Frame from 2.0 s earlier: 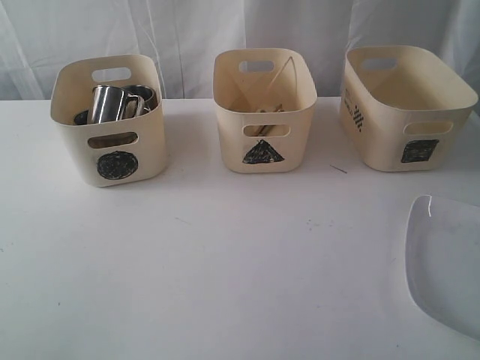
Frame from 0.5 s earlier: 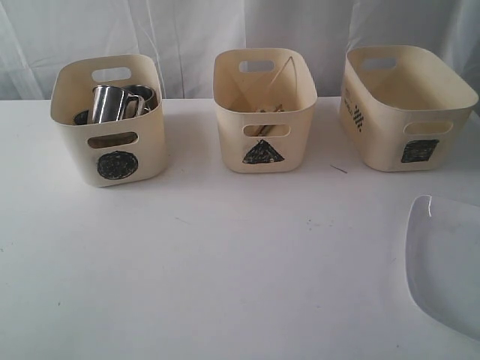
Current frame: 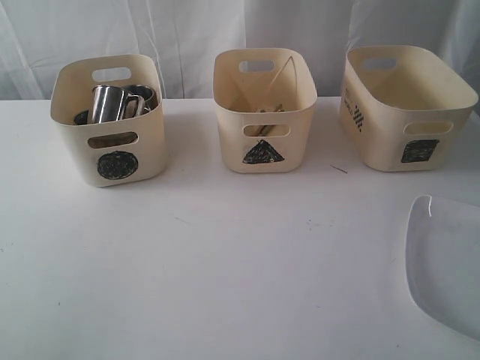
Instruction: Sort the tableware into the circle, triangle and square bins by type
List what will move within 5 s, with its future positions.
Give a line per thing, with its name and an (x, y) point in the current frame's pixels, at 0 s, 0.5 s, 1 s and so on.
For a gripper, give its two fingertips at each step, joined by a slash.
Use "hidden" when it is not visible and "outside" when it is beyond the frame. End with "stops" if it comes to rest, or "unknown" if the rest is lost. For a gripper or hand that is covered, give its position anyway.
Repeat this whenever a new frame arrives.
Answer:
white square plate: (471, 270) (471, 270) (471, 270) (471, 270) (471, 270) (470, 270) (463, 270) (434, 260) (406, 247) (379, 232) (368, 178)
right gripper: outside outside outside (393, 336)/(421, 316) (405, 328)/(427, 308) (419, 314)/(427, 305) (412, 310)/(418, 304) (374, 294)/(379, 288) (345, 250)/(351, 243) (332, 208)/(338, 202) (328, 147)/(334, 140)

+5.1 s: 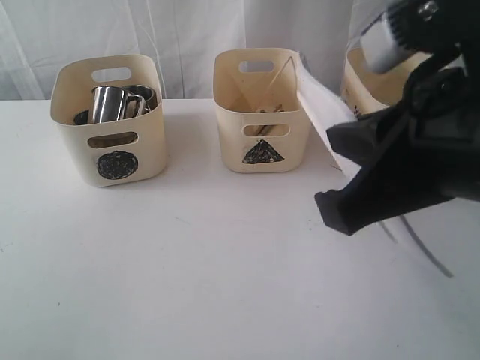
white square plate: (367, 165) (405, 74) (424, 19) (426, 25) (419, 46) (411, 58) (401, 72) (384, 91) (378, 92) stops
right gripper: (328, 133)/(334, 127) (357, 42)/(362, 37) (371, 4)/(377, 0) outside (367, 14)/(371, 9) (355, 23)/(360, 17) (345, 28)/(353, 22) (339, 28)/(355, 21) (350, 9)/(373, 6) (419, 34)/(447, 29) outside

